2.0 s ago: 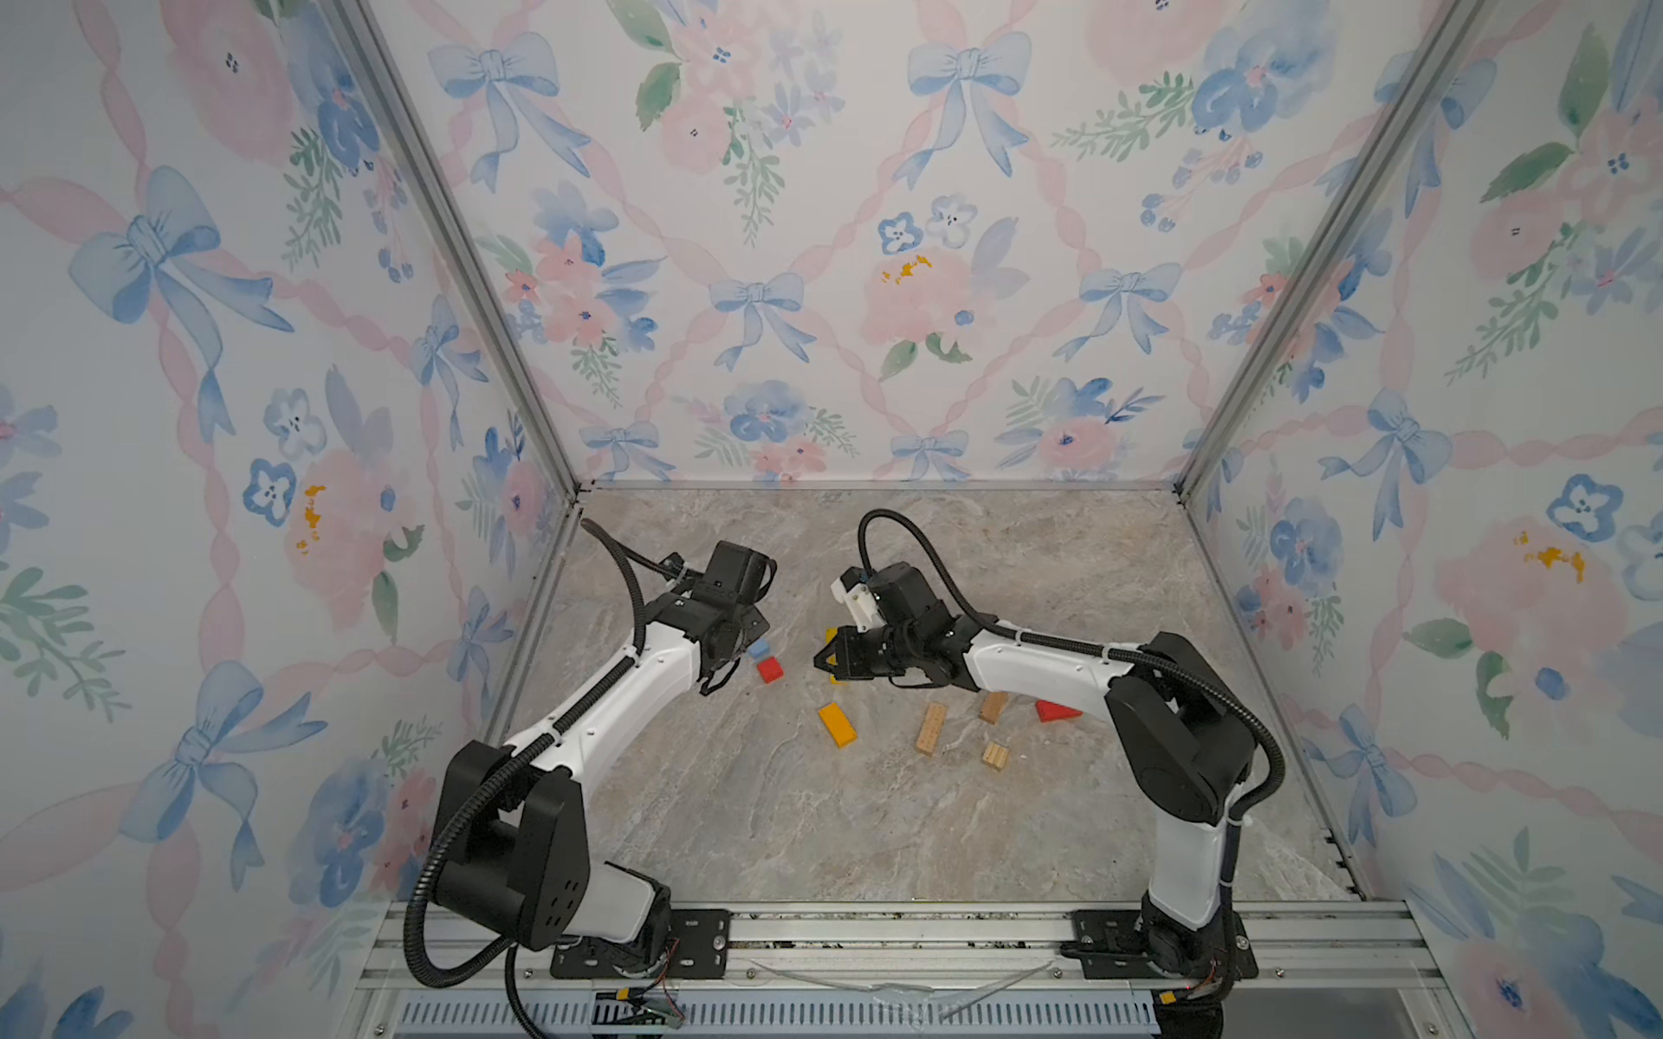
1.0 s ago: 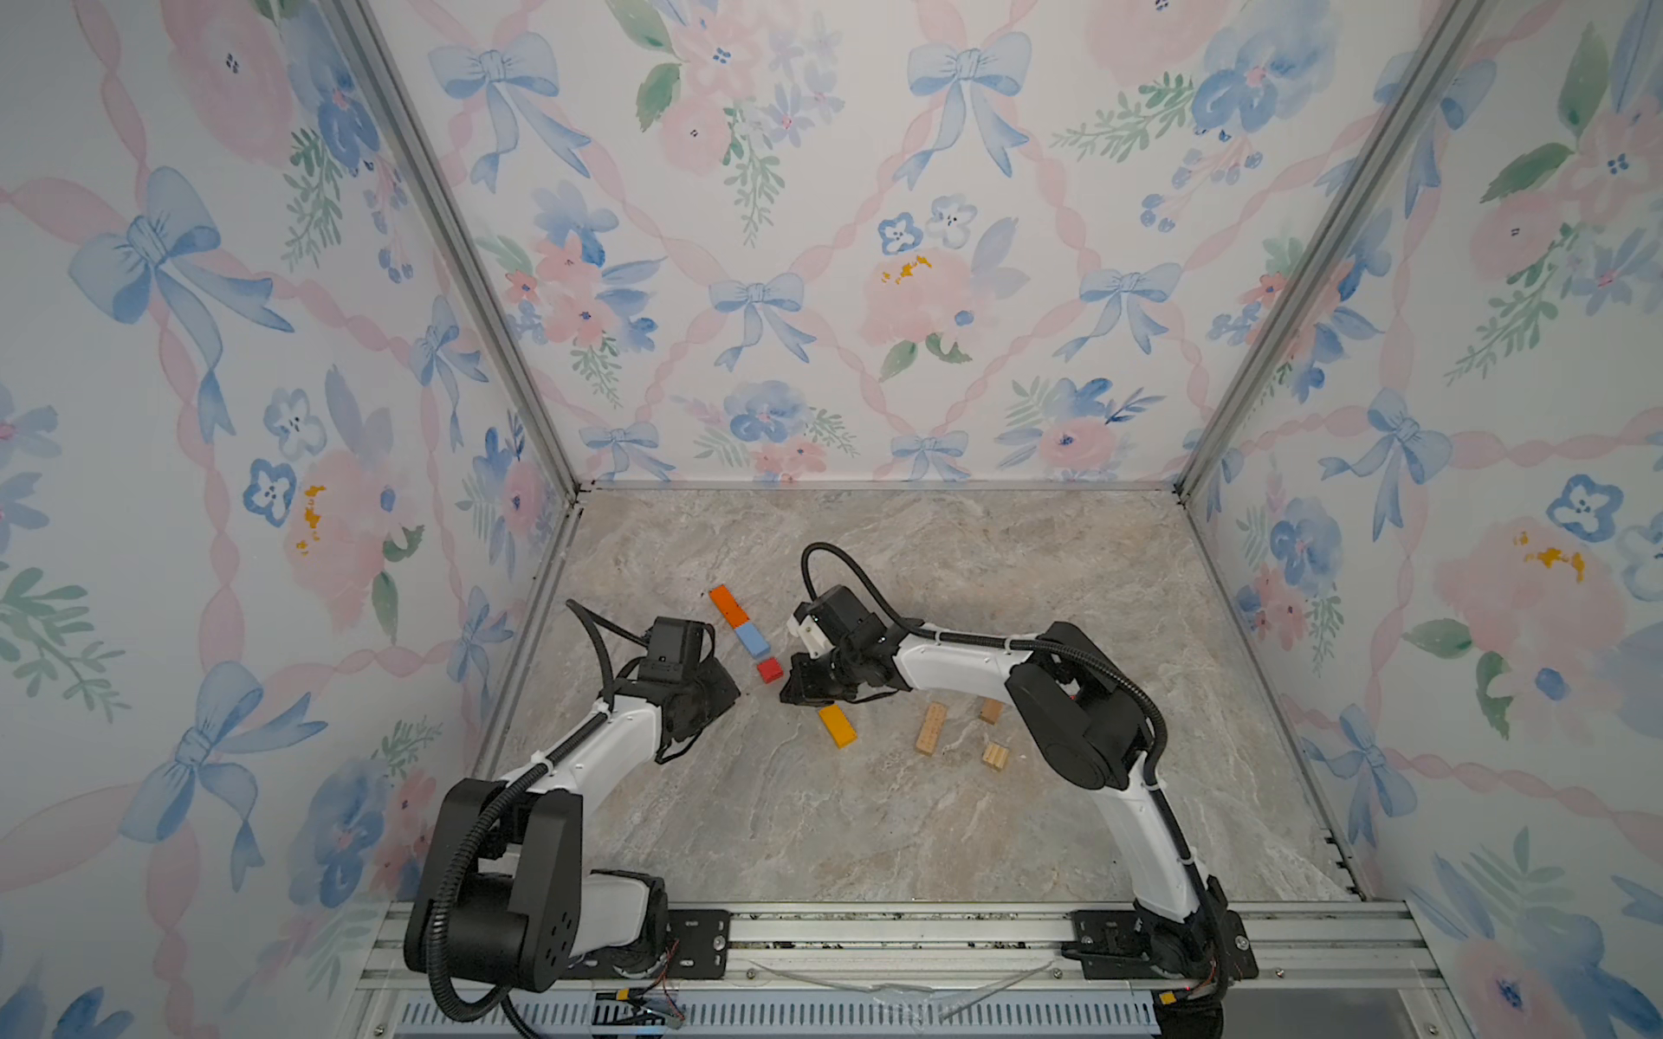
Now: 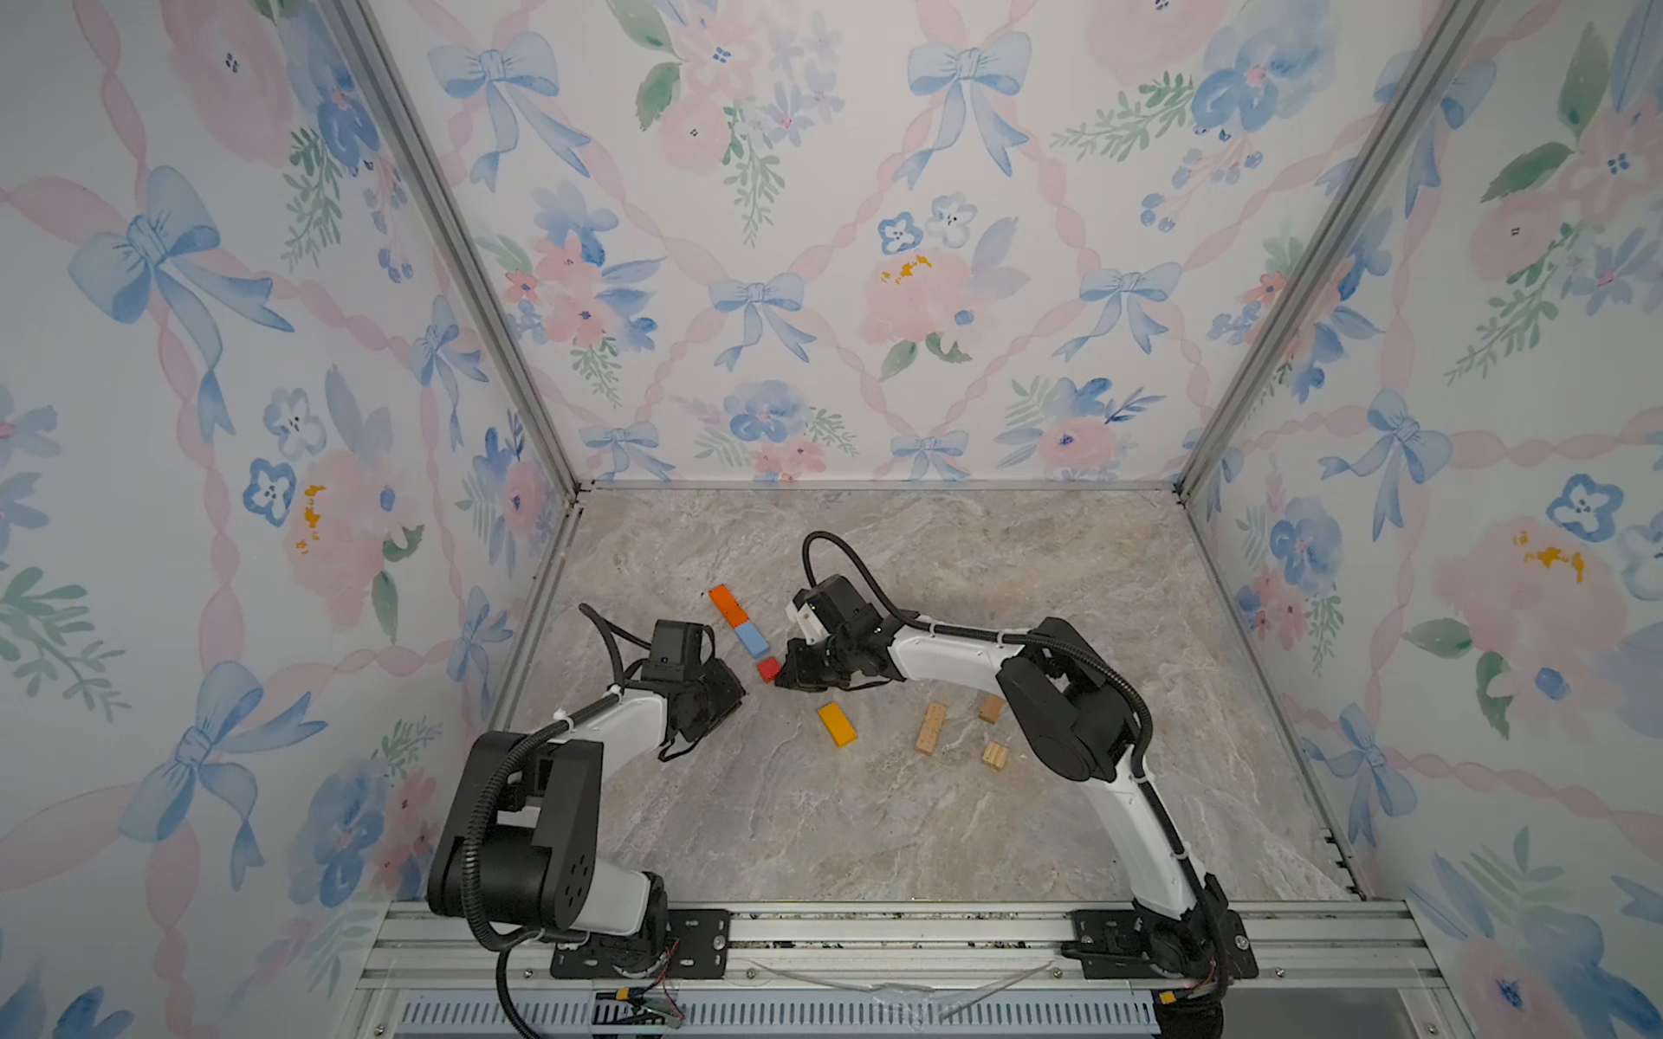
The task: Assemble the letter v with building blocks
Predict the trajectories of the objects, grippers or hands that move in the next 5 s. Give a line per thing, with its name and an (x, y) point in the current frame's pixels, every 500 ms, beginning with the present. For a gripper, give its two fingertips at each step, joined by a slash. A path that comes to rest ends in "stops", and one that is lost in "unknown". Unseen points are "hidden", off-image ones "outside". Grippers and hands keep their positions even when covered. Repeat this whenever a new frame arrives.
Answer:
robot's left gripper: (732, 703)/(739, 697) (741, 690)/(745, 686) (752, 680)/(754, 677) (755, 676)/(757, 673) (755, 674)/(757, 672) (756, 673)/(758, 671) (755, 673)/(757, 671) (745, 676)/(747, 675) (745, 677)/(746, 675) (742, 678)/(744, 676) (734, 691)/(736, 689)

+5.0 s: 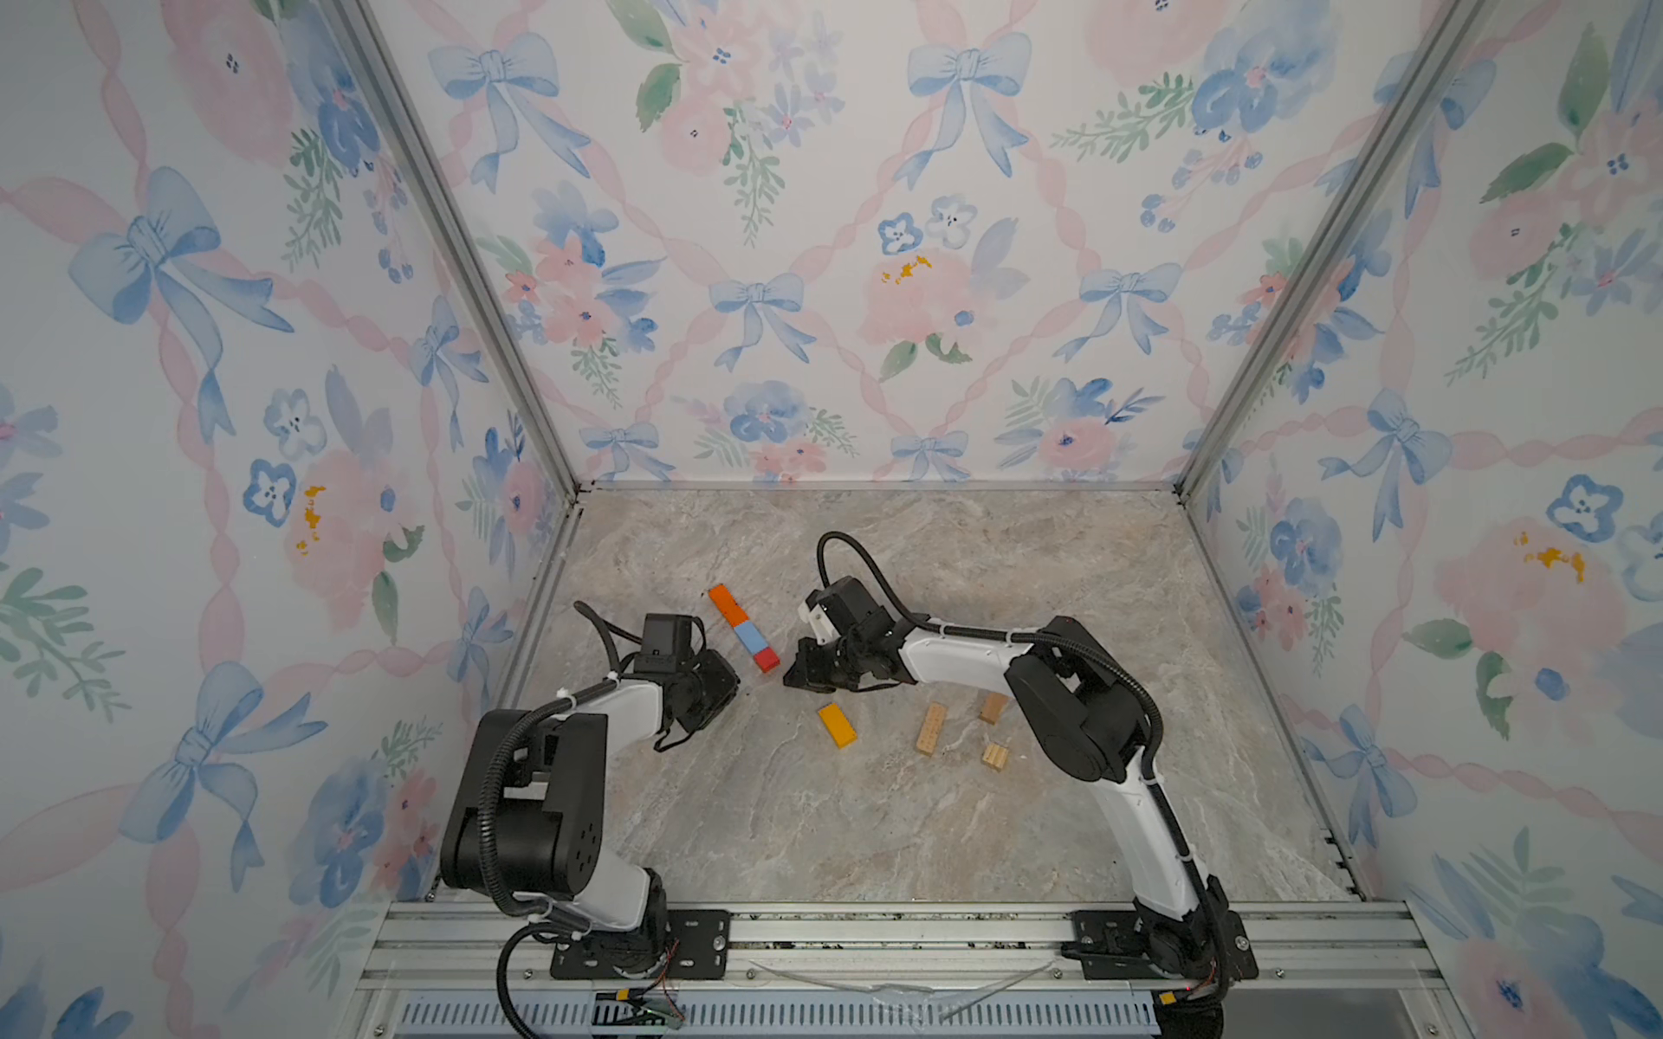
robot's left gripper: (734, 691)/(736, 689) (732, 688)/(736, 684) (763, 717)/(780, 707) (784, 745)/(821, 731) (800, 738)/(849, 719) (816, 730)/(865, 713) (821, 729)/(855, 721) (814, 731)/(836, 728) (812, 726)/(831, 725) (791, 631)/(809, 632) (796, 618)/(812, 624)
robot's right gripper: (786, 680)/(786, 680) (804, 619)/(805, 619) (856, 580)/(857, 580) (875, 553)/(877, 553) (901, 570)/(903, 571) (918, 571)/(920, 572) stops

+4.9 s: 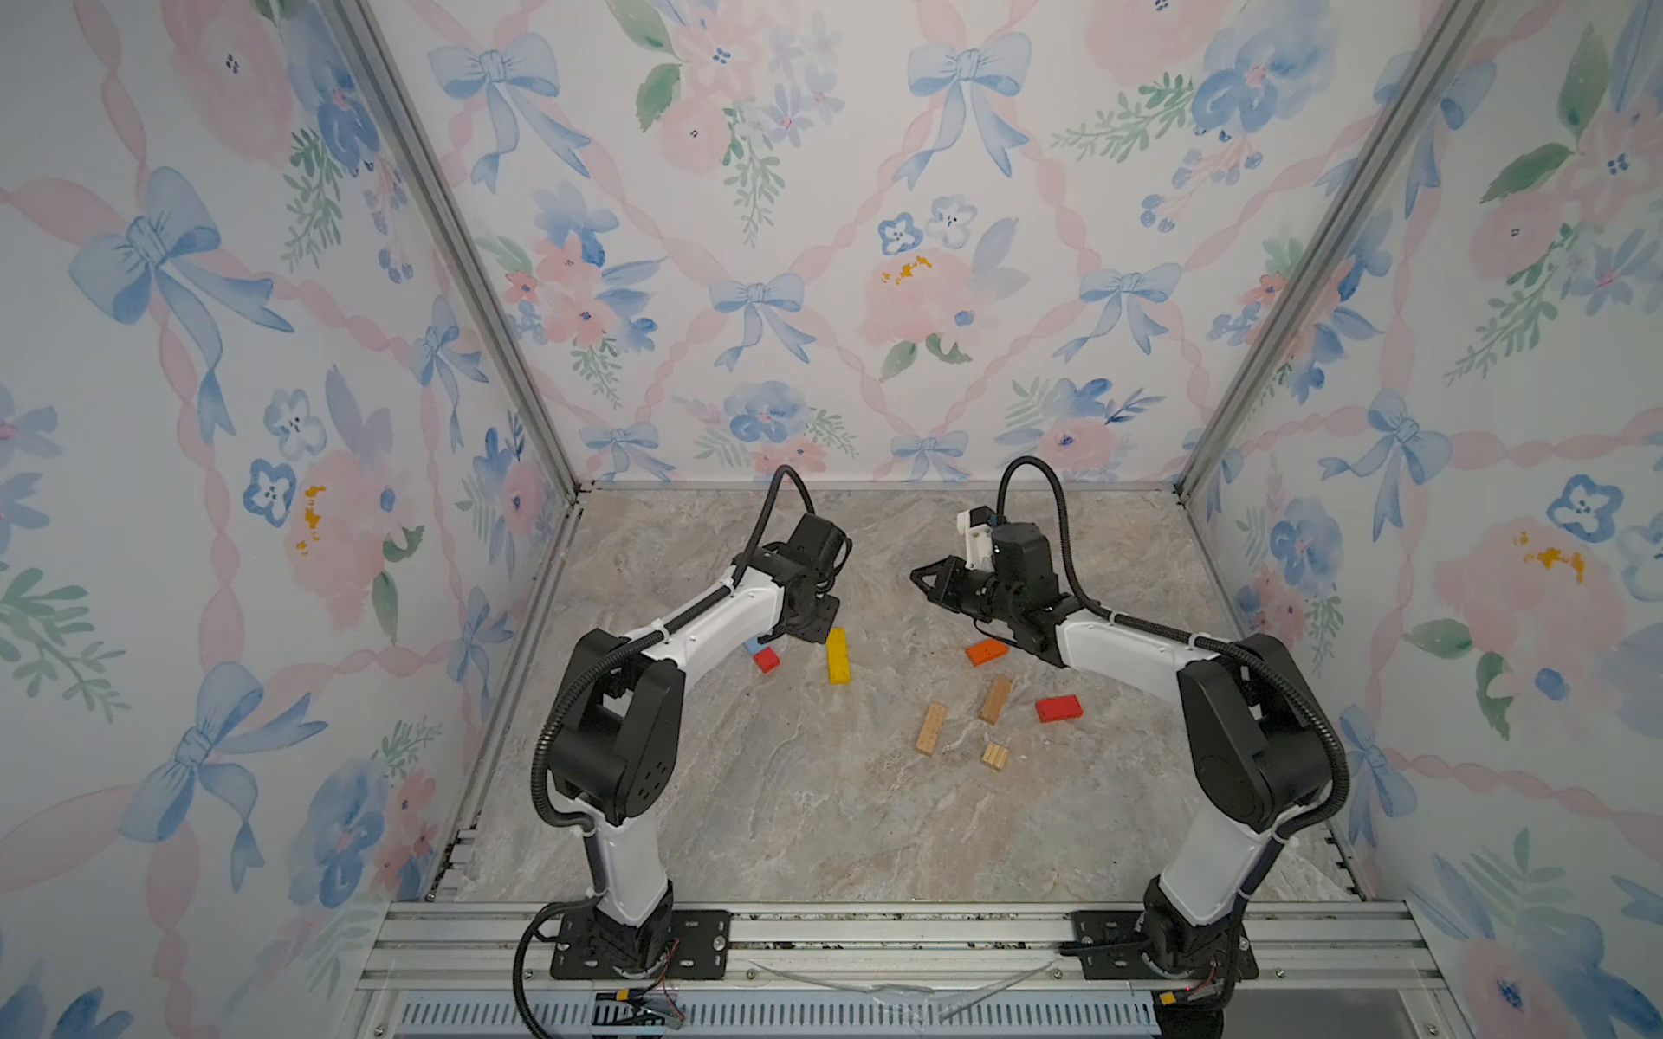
robot's left gripper: (797, 618)/(813, 624) (798, 628)/(812, 636) (799, 639)/(812, 648) (795, 637)/(808, 647) (788, 630)/(812, 648) (779, 584)/(814, 603) (754, 618)/(793, 616) (728, 665)/(769, 654) stops
robot's right gripper: (913, 573)/(915, 574) (920, 564)/(921, 565) (918, 562)/(919, 563) (916, 562)/(917, 563) (915, 563)/(917, 563) (899, 562)/(909, 567) (816, 581)/(836, 579) (801, 605)/(825, 599) (795, 618)/(821, 611) (787, 620)/(813, 615) (783, 623)/(808, 618)

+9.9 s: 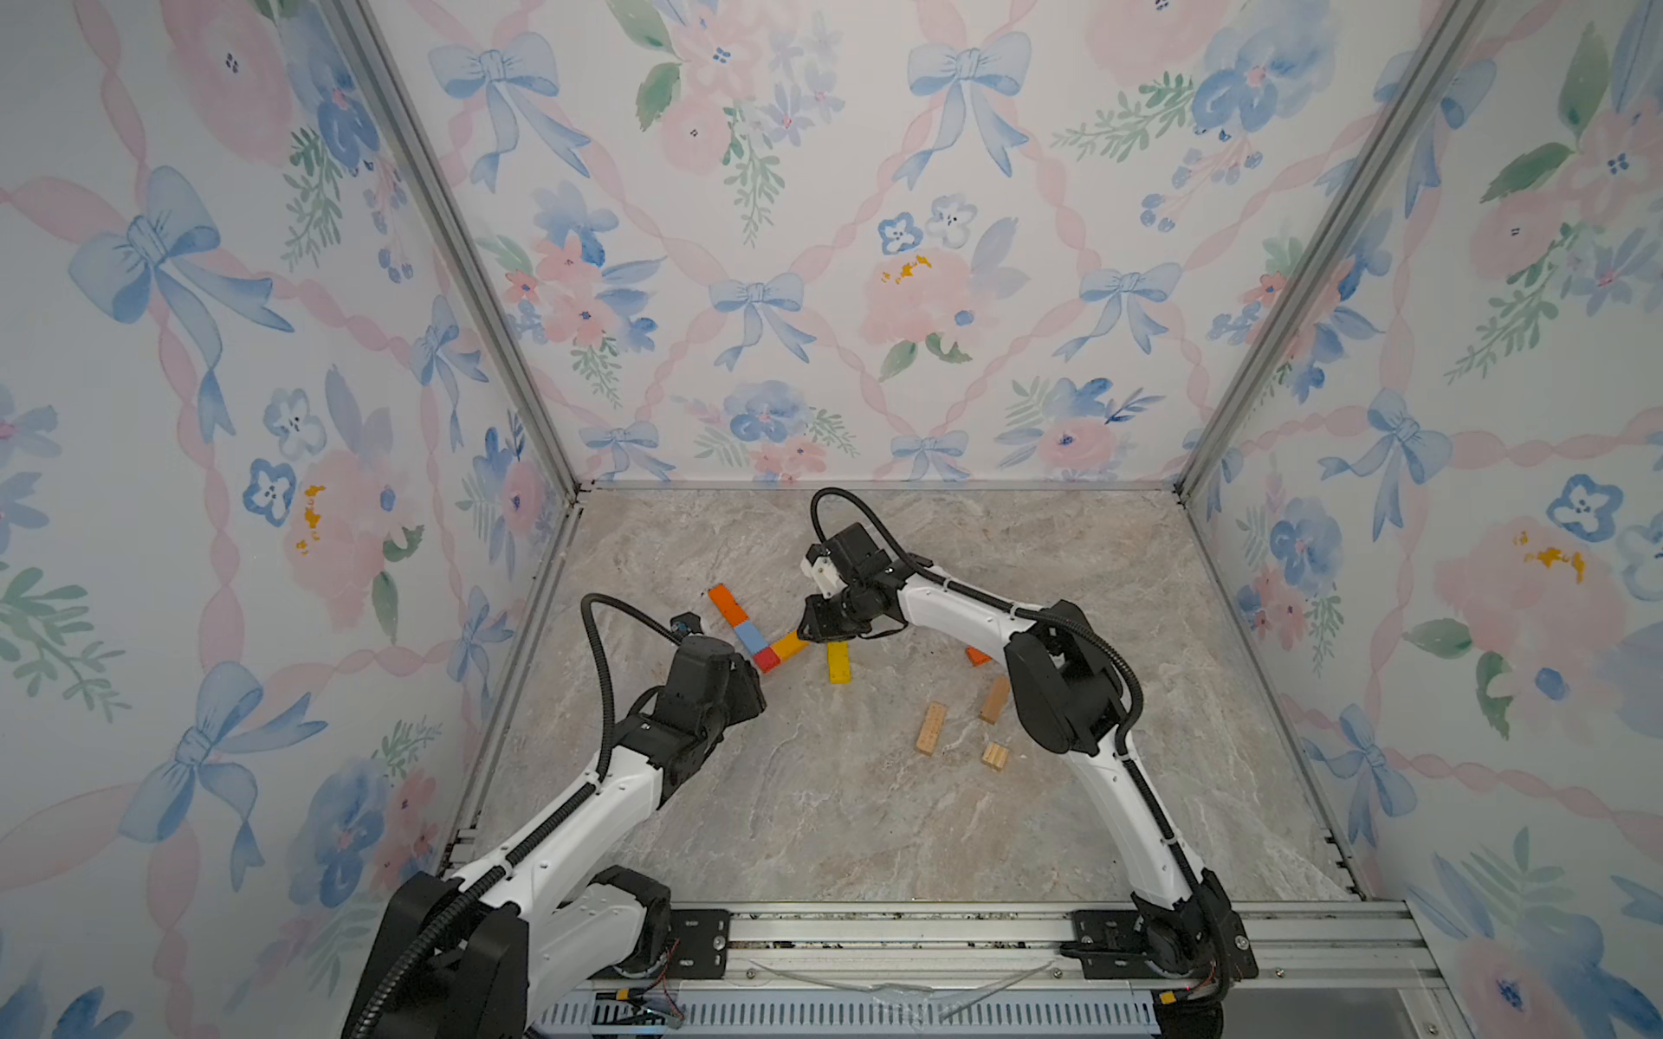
long yellow block: (837, 655) (837, 655) (837, 655) (837, 655) (837, 655) (837, 655) (837, 655) (837, 655) (855, 616) stops
robot's left gripper: (718, 689)/(755, 675) (719, 689)/(755, 676) (718, 688)/(755, 674) (751, 665)/(788, 651) (809, 656)/(849, 649) (818, 667)/(860, 662) (820, 662)/(856, 660) (835, 655)/(850, 656) (854, 619)/(868, 622) (870, 581)/(883, 590) (851, 601)/(861, 610)
robot's right gripper: (797, 636)/(807, 634) (796, 636)/(807, 634) (790, 623)/(809, 621) (833, 563)/(852, 564) (878, 569)/(895, 573) (894, 564)/(910, 570) (896, 563)/(911, 569) (897, 563)/(913, 570) (908, 566)/(923, 572) (923, 560)/(937, 567) (928, 553)/(942, 560)

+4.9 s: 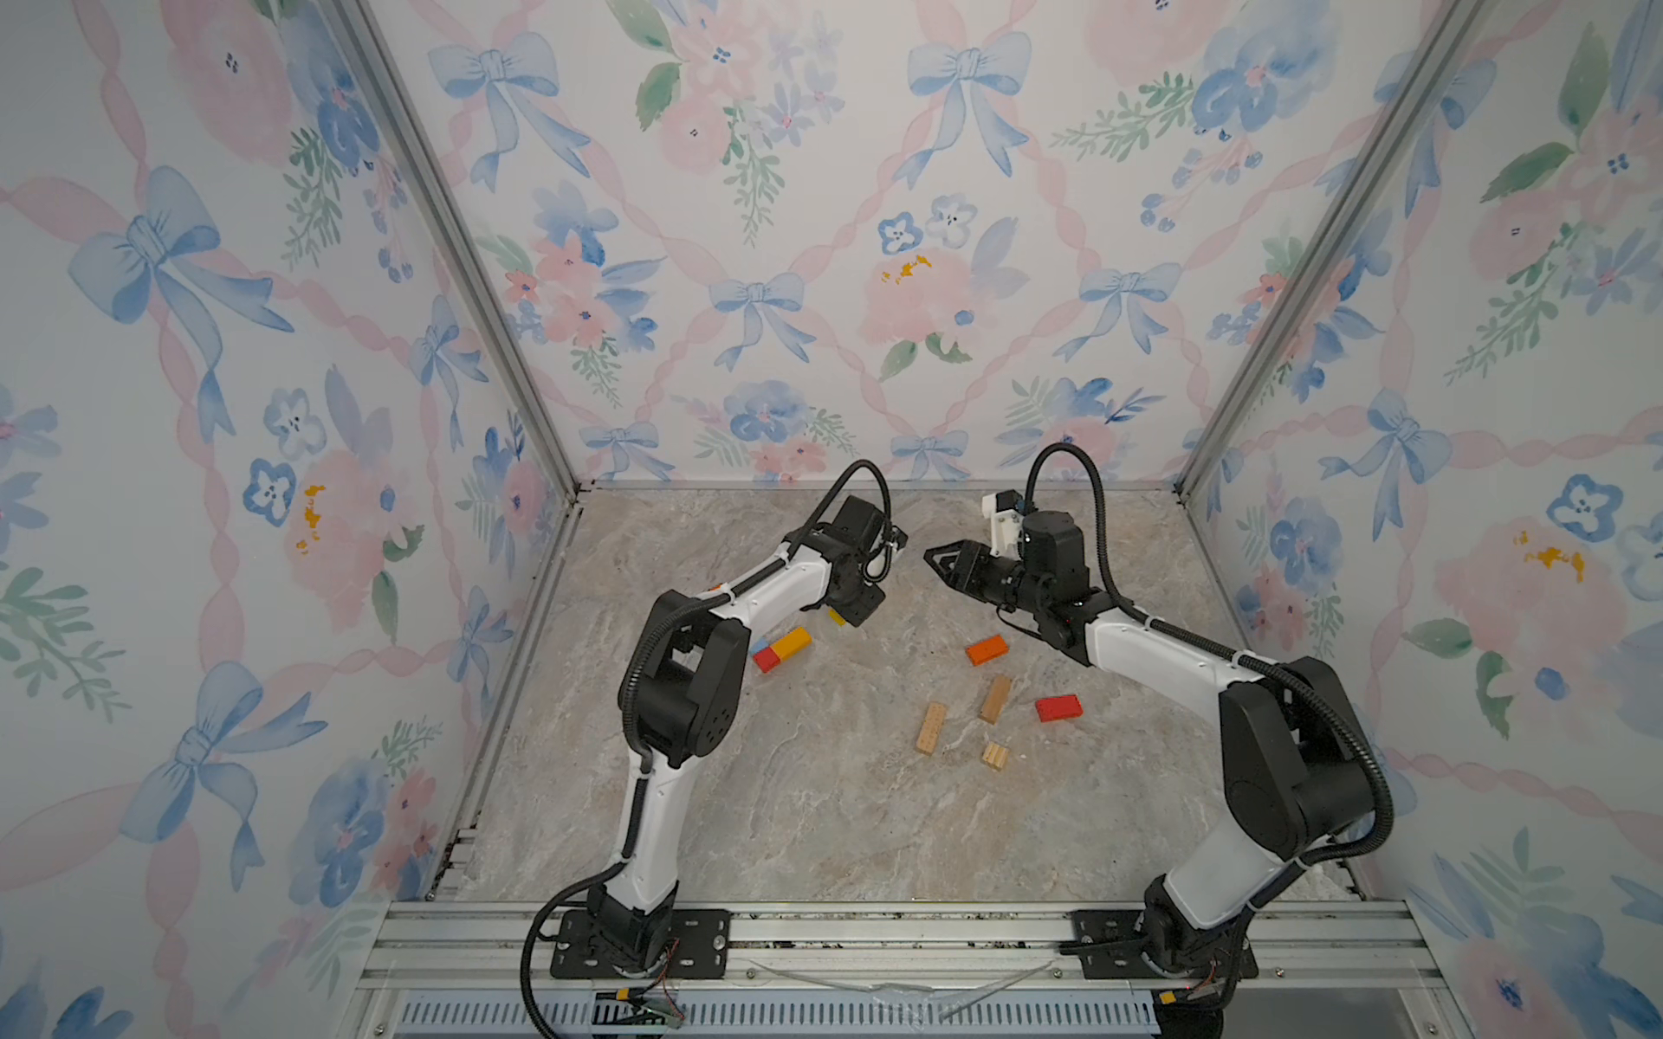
robot's left gripper: (853, 598)/(864, 608) (846, 611)/(856, 620) (839, 611)/(849, 620) (834, 608)/(844, 617) (834, 607)/(844, 617) (830, 608)/(845, 622) (826, 604)/(854, 628) (815, 529)/(857, 547) (753, 609)/(798, 608) (709, 654)/(755, 641) (693, 663)/(738, 645)
robot's right gripper: (927, 553)/(941, 560) (928, 553)/(942, 560) (928, 553)/(941, 560) (928, 552)/(941, 559) (928, 552)/(941, 559) (928, 552)/(941, 559) (928, 552)/(941, 560) (920, 545)/(943, 553) (869, 551)/(896, 554) (845, 565)/(873, 566) (839, 583)/(867, 583)

